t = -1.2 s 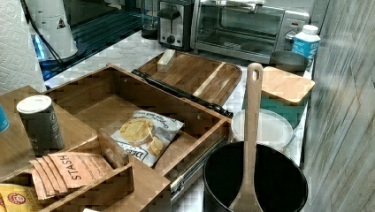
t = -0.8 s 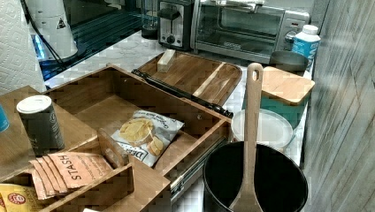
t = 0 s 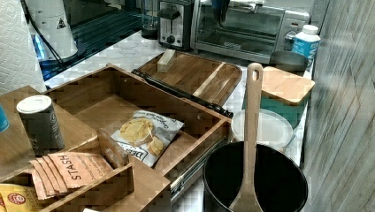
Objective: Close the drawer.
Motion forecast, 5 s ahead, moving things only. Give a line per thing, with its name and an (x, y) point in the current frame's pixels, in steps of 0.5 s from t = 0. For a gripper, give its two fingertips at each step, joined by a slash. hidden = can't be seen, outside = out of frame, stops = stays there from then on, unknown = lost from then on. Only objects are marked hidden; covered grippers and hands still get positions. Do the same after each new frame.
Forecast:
wooden drawer with black handle: (135, 124) (135, 124) (135, 124) (134, 124) (133, 125) (129, 128) (124, 131) (116, 137) (96, 150) (75, 164) (62, 173)
bag of potato chips: (146, 137) (146, 137) (146, 137) (146, 137) (144, 138) (140, 141) (135, 144) (127, 150) (116, 158) hidden hidden
black robot gripper: (218, 21)/(223, 22) (215, 45)/(219, 46) (211, 69)/(216, 70) (207, 90)/(212, 92) (198, 101)/(203, 102) (191, 106)/(195, 108) (184, 108)/(188, 110) (176, 112)/(180, 114) (160, 125)/(165, 127) (141, 139)/(146, 141) (130, 147)/(135, 150)

